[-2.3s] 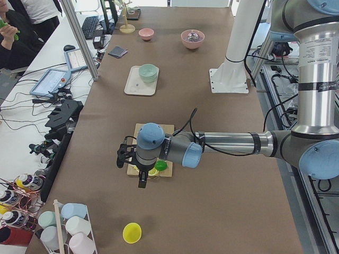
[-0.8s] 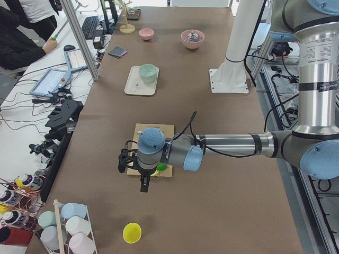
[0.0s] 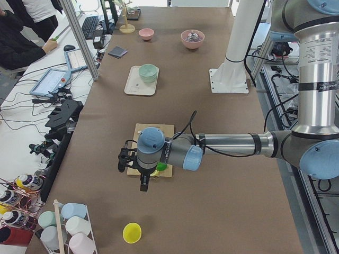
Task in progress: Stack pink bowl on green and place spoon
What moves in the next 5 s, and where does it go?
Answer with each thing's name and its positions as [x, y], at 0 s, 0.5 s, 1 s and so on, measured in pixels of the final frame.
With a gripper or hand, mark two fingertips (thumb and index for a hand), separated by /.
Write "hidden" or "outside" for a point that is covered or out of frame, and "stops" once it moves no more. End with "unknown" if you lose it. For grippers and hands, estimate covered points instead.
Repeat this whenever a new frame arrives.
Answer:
robot's left gripper: [144, 186]/[146, 167] [144, 187]/[146, 167] [144, 187]/[146, 167] [143, 186]/[145, 166] [130, 168]/[135, 150] [127, 138]/[132, 123] [134, 127]/[139, 115] [138, 132]/[142, 120] stops
robot's right gripper: [171, 5]/[171, 2] [171, 5]/[171, 2] [170, 5]/[171, 2] [170, 5]/[170, 2] [169, 5]/[170, 2] [167, 5]/[167, 1] [168, 5]/[167, 2] [166, 6]/[166, 3] [158, 11]/[159, 8] [154, 22]/[154, 18] [151, 28]/[152, 24]

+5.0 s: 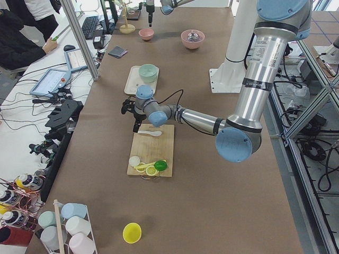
small pink bowl: [146, 34] [146, 34] [148, 34] [149, 33] [146, 27] [144, 26] [143, 25] [143, 24] [142, 23] [142, 24] [142, 35]
white spoon: [150, 133] [150, 133] [150, 133] [150, 133] [150, 133] [150, 133] [151, 132] [152, 129] [153, 127] [153, 123] [146, 114]
person's hand: [51, 37]/[56, 41] [51, 37]/[56, 41] [51, 37]/[56, 41] [51, 37]/[56, 41] [51, 37]/[56, 41] [51, 37]/[56, 41] [51, 37]/[56, 41] [48, 36]/[54, 40] [46, 36]/[53, 39] stops
robot's left gripper: [136, 132]/[141, 120] [136, 131]/[140, 120] [136, 131]/[140, 119] [136, 131]/[141, 119] [138, 133]/[143, 121] [143, 135]/[147, 126] [144, 135]/[147, 128] [145, 136]/[147, 131] [147, 132]/[148, 130] [149, 123]/[150, 121] [137, 105]/[137, 103]
robot's right gripper: [151, 28]/[152, 24] [151, 32]/[151, 28] [152, 33]/[152, 31] [150, 29]/[150, 29] [148, 25]/[148, 25] [146, 24]/[146, 24] [146, 24]/[146, 24] [146, 24]/[146, 24] [146, 24]/[146, 24] [143, 20]/[143, 20] [139, 29]/[139, 29]

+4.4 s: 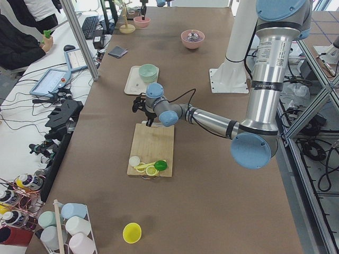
small pink bowl: [141, 22] [142, 33] [143, 45] [144, 57] [146, 60] [149, 63] [148, 65] [148, 68] stops
white spoon: [154, 124] [147, 115] [140, 107] [133, 98] [133, 98] [132, 99] [132, 100] [132, 100] [135, 94] [140, 83] [145, 72]
robot's left gripper: [150, 125]/[151, 122] [138, 108]/[139, 106] [133, 99]/[133, 97] [131, 99]/[131, 96] [130, 100]/[130, 98] [130, 101]/[130, 98] [130, 101]/[130, 99] [130, 102]/[130, 100] [131, 94]/[131, 92] [138, 77]/[138, 75] [140, 69]/[140, 67]
robot's right gripper: [144, 21]/[144, 21] [140, 26]/[140, 26] [141, 44]/[141, 44] [147, 56]/[147, 56] [150, 60]/[150, 59] [151, 61]/[151, 61] [151, 61]/[152, 61] [150, 61]/[152, 60] [145, 52]/[149, 51] [144, 42]/[145, 40] [145, 35]/[145, 33]

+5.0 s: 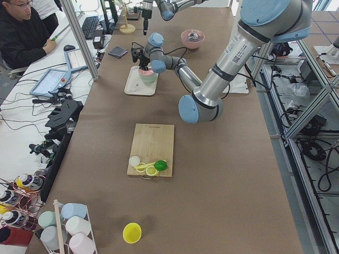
robot's left gripper: [140, 69]/[140, 67] [144, 67]/[144, 65] [146, 66]/[144, 57] [143, 71]/[140, 59] [134, 91]/[134, 79] [127, 127]/[133, 114] [125, 166]/[133, 150] [130, 181]/[135, 163] [135, 181]/[139, 162] [139, 187]/[143, 168] [140, 188]/[143, 169]
robot's right gripper: [145, 35]/[145, 33] [146, 34]/[146, 32] [147, 35]/[146, 33] [147, 32]/[146, 29] [148, 22]/[146, 18] [150, 13]/[149, 9] [153, 6]/[152, 2] [156, 3]/outside [159, 4]/[159, 0] [161, 5]/[161, 2] [162, 6]/[162, 2]

